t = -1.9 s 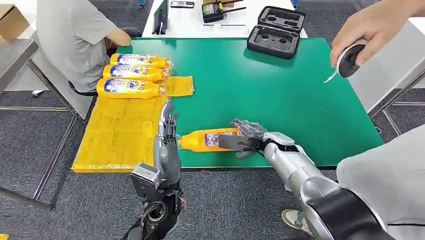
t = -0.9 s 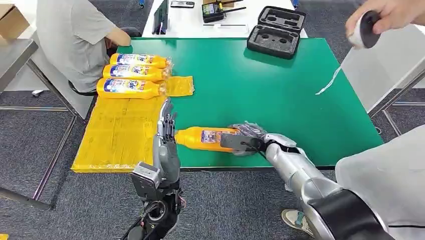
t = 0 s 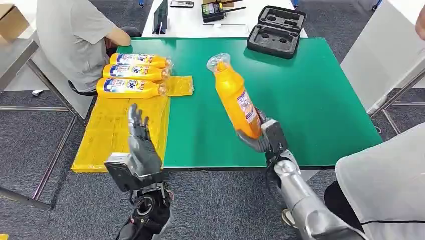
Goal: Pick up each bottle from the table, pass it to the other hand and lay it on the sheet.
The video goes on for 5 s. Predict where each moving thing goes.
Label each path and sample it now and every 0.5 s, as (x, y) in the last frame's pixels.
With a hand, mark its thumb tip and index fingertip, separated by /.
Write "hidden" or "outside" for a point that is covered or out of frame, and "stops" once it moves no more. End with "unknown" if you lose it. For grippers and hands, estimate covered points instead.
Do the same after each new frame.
orange detergent bottle: (236, 101) (203, 120) (196, 122) (199, 117) (195, 115) (196, 120) (193, 126) (189, 129) (192, 129) stops
left robot hand: (131, 126)/(133, 105) (151, 135)/(153, 119) (167, 137)/(170, 121) (177, 135)/(180, 120) (170, 131)/(173, 113) (176, 135)/(179, 119) (178, 138)/(175, 124) (178, 139)/(172, 129) (181, 143)/(180, 133) (184, 145)/(184, 134) (185, 146)/(184, 134)
right robot hand: (238, 133)/(253, 108) (214, 152)/(222, 120) (208, 152)/(218, 121) (212, 149)/(220, 118) (203, 149)/(214, 121) (201, 154)/(214, 127) (198, 161)/(211, 132) (196, 164)/(208, 134) (197, 164)/(210, 135) stops

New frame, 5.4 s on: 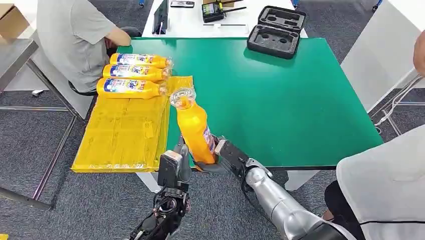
orange detergent bottle: (195, 131) (195, 131) (195, 131) (195, 131) (196, 132) (198, 136) (201, 138) (204, 140) (210, 141) (217, 138) (221, 132)
left robot hand: (185, 146)/(184, 133) (205, 150)/(184, 133) (200, 146)/(183, 131) (188, 139)/(182, 127) (177, 133)/(181, 124) (181, 135)/(185, 128) (184, 135)/(187, 128) (186, 134)/(188, 124) (195, 137)/(189, 121) (205, 139)/(196, 118) (215, 143)/(204, 116)
right robot hand: (197, 164)/(211, 136) (197, 165)/(210, 136) (196, 165)/(210, 137) (195, 165)/(210, 137) (193, 164)/(211, 137) (198, 167)/(214, 139) (203, 169)/(217, 141) (206, 171)/(220, 143) (210, 171)/(226, 144) (215, 169)/(231, 143) (219, 164)/(235, 139)

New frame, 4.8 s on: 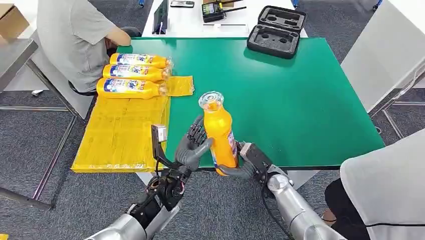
orange detergent bottle: (220, 135) (222, 128) (216, 131) (210, 136) (207, 140) (206, 145) (202, 149) stops
left robot hand: (212, 140)/(201, 116) (218, 146)/(207, 115) (217, 147)/(202, 121) (216, 148)/(197, 126) (214, 149)/(194, 131) (214, 154)/(192, 137) (212, 159)/(189, 143) (206, 154)/(187, 137) (205, 154)/(186, 137) (203, 154)/(185, 138) (200, 154)/(185, 138)
right robot hand: (218, 167)/(234, 141) (220, 161)/(236, 136) (216, 163)/(231, 137) (211, 167)/(226, 140) (210, 171)/(224, 144) (210, 176)/(224, 147) (208, 180)/(220, 151) stops

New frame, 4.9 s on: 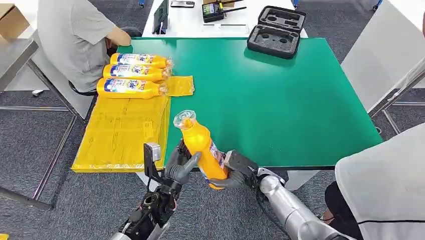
orange detergent bottle: (201, 151) (201, 151) (202, 151) (202, 151) (200, 151) (198, 149) (190, 141) (169, 120) (142, 104) (129, 100) (142, 112)
white flask with cord: hidden hidden hidden hidden hidden hidden hidden hidden hidden (366, 138) (292, 153)
left robot hand: (199, 153)/(185, 138) (204, 158)/(185, 139) (204, 157)/(184, 138) (204, 158)/(184, 139) (204, 157)/(185, 140) (202, 155)/(183, 139) (195, 147)/(174, 131) (180, 133)/(156, 109) (159, 117)/(150, 88) (146, 111)/(136, 82) (158, 122)/(154, 97)
right robot hand: (207, 181)/(219, 152) (207, 181)/(219, 152) (208, 181)/(220, 152) (208, 181)/(220, 152) (207, 181)/(219, 152) (208, 179)/(219, 150) (221, 168)/(221, 141) (232, 162)/(229, 141) (221, 174)/(224, 140) (209, 172)/(218, 134) (203, 172)/(209, 127)
human hand: outside outside outside outside outside outside outside outside outside (364, 114)/(331, 109) (284, 131)/(261, 131)

